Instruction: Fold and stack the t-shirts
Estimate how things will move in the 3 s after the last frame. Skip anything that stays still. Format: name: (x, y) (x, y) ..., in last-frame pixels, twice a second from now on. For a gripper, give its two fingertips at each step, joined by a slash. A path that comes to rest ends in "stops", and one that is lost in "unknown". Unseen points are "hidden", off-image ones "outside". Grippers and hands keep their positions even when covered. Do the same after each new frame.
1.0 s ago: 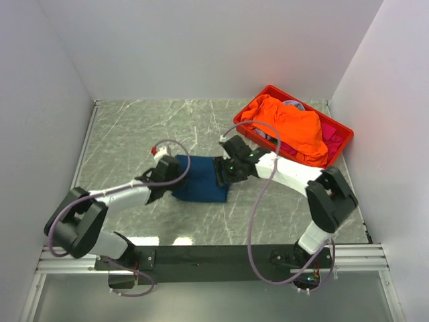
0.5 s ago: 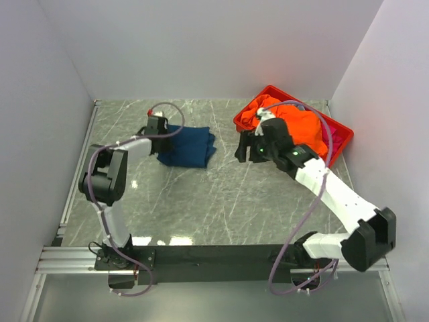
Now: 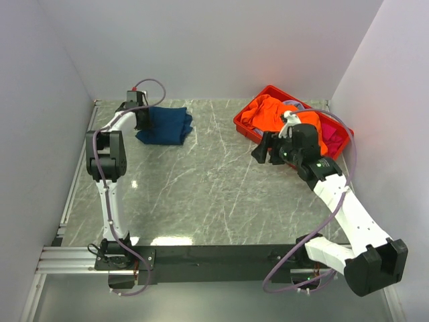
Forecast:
folded dark blue t-shirt: (164, 125) (138, 125) (125, 125) stops
left gripper: (145, 125)/(149, 125) (118, 126)/(122, 125) (104, 126)/(110, 125) (99, 120)/(118, 117) (112, 89)/(152, 81) (156, 134)/(194, 132) (160, 141)/(197, 141)
right gripper: (260, 162)/(253, 154) (261, 165)/(252, 156) (261, 165)/(251, 156) (261, 165)/(250, 156) (260, 167)/(250, 157) (263, 170)/(255, 159) (266, 170)/(258, 159)

